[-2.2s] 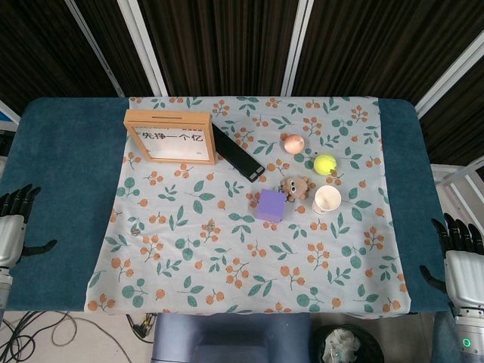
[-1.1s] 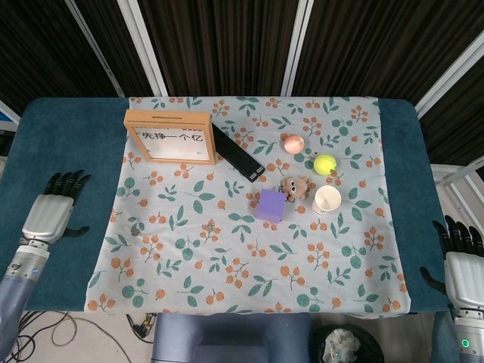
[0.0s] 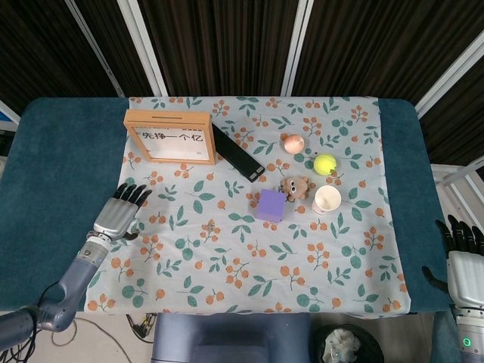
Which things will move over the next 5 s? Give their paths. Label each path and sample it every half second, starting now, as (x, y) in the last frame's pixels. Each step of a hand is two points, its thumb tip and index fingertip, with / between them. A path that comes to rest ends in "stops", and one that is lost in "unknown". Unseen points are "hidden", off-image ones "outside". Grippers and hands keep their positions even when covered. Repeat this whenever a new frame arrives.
silver coin: (135, 232) (135, 232) (135, 232) (135, 232) (135, 232) (135, 232) (136, 231) (136, 231) (130, 222) (125, 191) (128, 137)
left robot hand: (138, 234)/(151, 191) (136, 235)/(150, 192) (136, 235)/(150, 193) (136, 236)/(150, 194) (137, 235)/(149, 199) (138, 233)/(146, 211) (139, 232)/(141, 225) (138, 233)/(138, 229) (132, 224)/(131, 220) (127, 193)/(127, 189) (129, 139)/(129, 135)

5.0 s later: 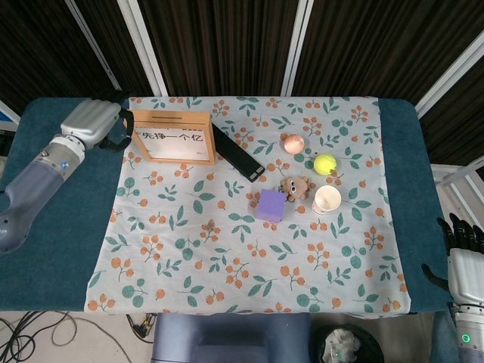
silver coin: (128, 137) (135, 106) (149, 107) (161, 110) (167, 112) (168, 113) (170, 114) (171, 115) (172, 115) (177, 135) (181, 156)
left robot hand: (129, 139)/(129, 135) (138, 107)/(137, 104) (151, 108)/(150, 104) (162, 111)/(162, 108) (168, 114)/(168, 110) (169, 114)/(169, 110) (171, 115)/(171, 112) (171, 115)/(172, 112) (170, 114)/(172, 111) (175, 111)/(180, 98) (178, 116)/(187, 91)
right robot hand: (423, 265)/(438, 219) (430, 262)/(448, 217) (436, 262)/(455, 217) (438, 262)/(458, 216) (438, 262)/(458, 217) (439, 262)/(459, 217) (441, 262)/(462, 216) stops

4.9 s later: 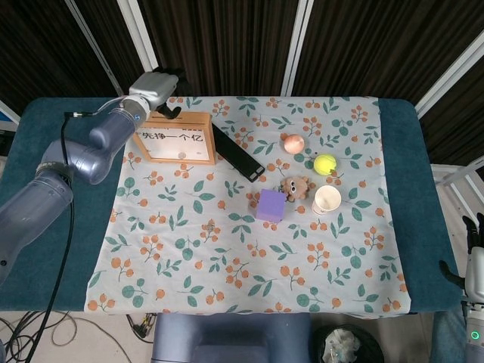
left robot hand: (179, 109)/(187, 85) (173, 147)/(187, 111) (175, 218)/(197, 186) (205, 227)/(227, 204) (211, 231)/(228, 212) (206, 232)/(218, 217) (202, 232)/(212, 221) (200, 234)/(210, 223) (201, 235)/(211, 224) stops
right robot hand: (441, 261)/(464, 216) (439, 260)/(462, 216) (439, 260)/(462, 215) (440, 260)/(466, 215) (442, 259)/(467, 216) (443, 259)/(468, 216) (443, 259)/(469, 216) (443, 259)/(470, 216) stops

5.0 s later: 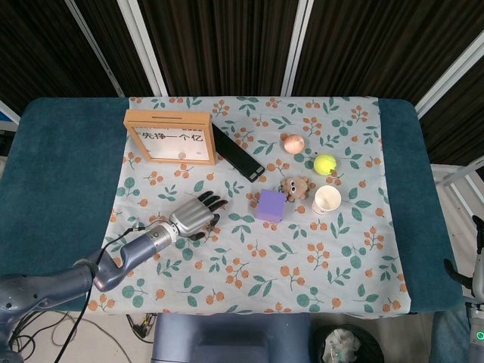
silver coin: (210, 227) (210, 227) (210, 227) (210, 227) (210, 227) (210, 227) (211, 227) (213, 213) (210, 167) (198, 120) (180, 96)
left robot hand: (204, 234)/(213, 225) (206, 232)/(213, 225) (208, 230)/(212, 224) (208, 230)/(212, 224) (207, 229)/(211, 223) (208, 229)/(212, 224) (210, 228)/(213, 225) (212, 215)/(215, 211) (209, 169)/(212, 165) (197, 122)/(200, 117) (178, 98)/(181, 93)
right robot hand: (445, 259)/(473, 216) (445, 260)/(474, 216) (445, 260)/(474, 216) (444, 260)/(472, 216) (444, 260)/(472, 217) (444, 261)/(471, 218) (443, 262)/(470, 219) (443, 262)/(470, 218) (442, 262)/(470, 218) (442, 261)/(470, 218) (438, 260)/(463, 216)

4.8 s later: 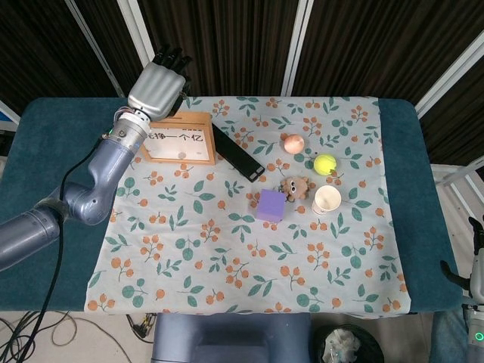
silver coin: (184, 95) (174, 97) (168, 103) (169, 110) (170, 114) (172, 115) (172, 115) (172, 115) (173, 116) (194, 150) (203, 155)
left robot hand: (182, 98)/(185, 92) (172, 99)/(175, 93) (167, 106)/(170, 100) (168, 112)/(171, 107) (169, 115)/(172, 111) (170, 116)/(173, 112) (171, 116)/(174, 112) (171, 116)/(174, 112) (172, 117)/(175, 113) (172, 119)/(176, 110) (153, 109)/(160, 92)
right robot hand: (442, 261)/(469, 218) (433, 259)/(455, 213) (432, 259)/(454, 213) (434, 259)/(455, 214) (434, 259)/(456, 214) (434, 259)/(457, 214) (436, 259)/(458, 214) (436, 259)/(458, 214) (436, 260)/(458, 214) (436, 259)/(458, 214) (432, 258)/(453, 213)

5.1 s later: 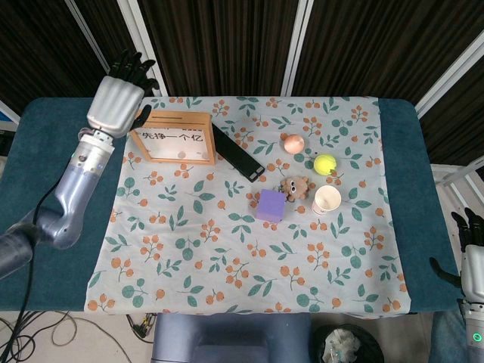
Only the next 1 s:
left robot hand: (149, 107)/(157, 88) (76, 175)/(79, 144) (63, 225)/(55, 183)
right robot hand: (431, 258)/(452, 213) (416, 262)/(427, 214) (408, 263)/(411, 217)

